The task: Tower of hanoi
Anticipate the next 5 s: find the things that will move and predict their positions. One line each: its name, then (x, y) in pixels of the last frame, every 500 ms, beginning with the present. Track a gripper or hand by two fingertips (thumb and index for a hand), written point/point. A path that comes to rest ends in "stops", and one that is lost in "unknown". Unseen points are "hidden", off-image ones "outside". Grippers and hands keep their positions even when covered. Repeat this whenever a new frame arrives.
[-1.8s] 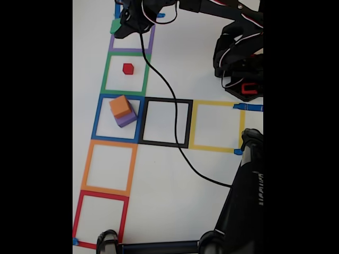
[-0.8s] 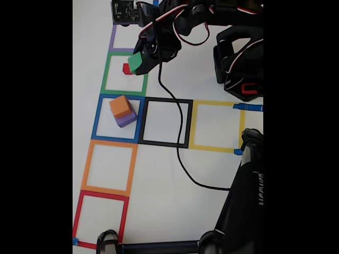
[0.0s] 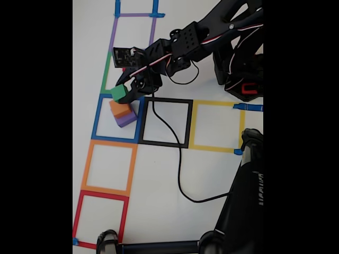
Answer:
green cube: (119, 94) (117, 98) (117, 100) stops
black robot gripper: (119, 102)/(117, 86) (117, 107)/(113, 91) (115, 111)/(111, 92) (114, 114)/(109, 94) (108, 116)/(103, 92) (110, 82)/(107, 68) (138, 22)/(138, 16) (141, 26)/(147, 6) (129, 58)/(135, 35) (118, 67)/(122, 44) (122, 72)/(127, 50)

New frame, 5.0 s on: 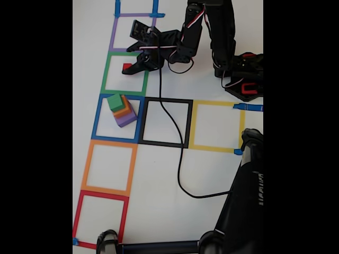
small red cube: (128, 69) (128, 69) (128, 69) (128, 69) (128, 68) (128, 68) (119, 63) (111, 52) (124, 32) (111, 59) (110, 89)
black robot gripper: (122, 72)/(127, 50) (124, 76)/(128, 55) (125, 80)/(128, 59) (125, 81)/(128, 62) (125, 77)/(128, 63) (125, 73)/(127, 63) (115, 69)/(118, 58) (110, 60)/(111, 46) (124, 42)/(122, 25) (111, 68)/(109, 52) (110, 97)/(107, 83)

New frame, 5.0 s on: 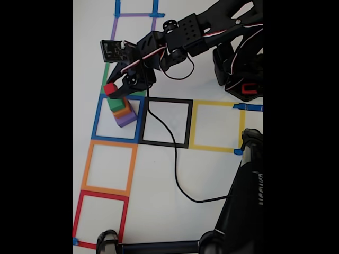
small red cube: (110, 89) (108, 95) (110, 96) (112, 98) stops
black robot gripper: (110, 97)/(107, 83) (108, 102)/(104, 88) (110, 103)/(107, 90) (111, 104)/(109, 91) (112, 108)/(109, 92) (107, 110)/(103, 89) (98, 89)/(95, 77) (128, 54)/(126, 46) (123, 29)/(123, 22) (131, 28)/(131, 23) (153, 47)/(153, 43)

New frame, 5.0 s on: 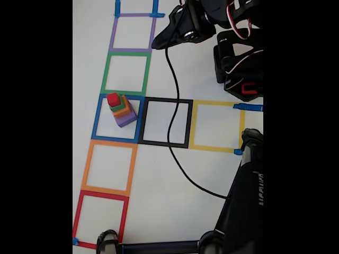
black robot gripper: (153, 47)/(153, 43) (161, 55)/(162, 52) (169, 63)/(169, 60) (174, 70)/(171, 67) (177, 74)/(173, 71) stops

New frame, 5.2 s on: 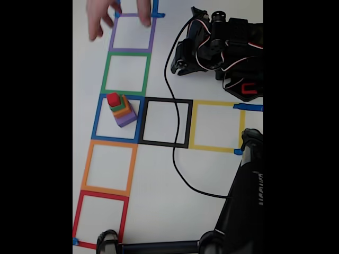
green cube: (116, 103) (116, 103) (117, 109) (118, 106) (119, 109) (118, 110) (118, 109) (116, 107) (114, 105) (121, 54) (128, 20)
small red cube: (113, 99) (113, 99) (114, 106) (116, 103) (116, 106) (116, 106) (116, 105) (114, 103) (112, 100) (119, 49) (126, 14)
orange cube: (120, 106) (120, 106) (121, 113) (122, 111) (122, 112) (121, 113) (120, 112) (119, 111) (117, 109) (124, 60) (129, 26)
large purple cube: (124, 115) (124, 115) (124, 116) (124, 115) (124, 115) (123, 116) (123, 116) (122, 114) (121, 113) (126, 64) (130, 31)
human hand with bracelets: (147, 24)/(92, 39) (132, 102)/(106, 115) (131, 107)/(113, 120) (128, 100)/(109, 113) (129, 102)/(108, 116) (128, 105)/(108, 114) (126, 102)/(108, 113) (128, 104)/(108, 115) (129, 106)/(108, 117) (137, 61)/(114, 66) (143, 31)/(120, 30)

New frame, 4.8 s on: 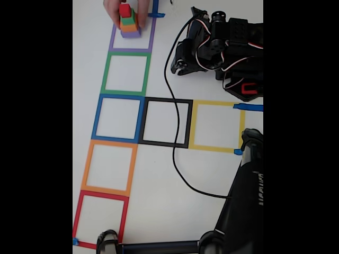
human hand with bracelets: (142, 26)/(119, 28) (141, 29)/(119, 29) (142, 17)/(114, 19) outside outside outside outside outside outside outside outside

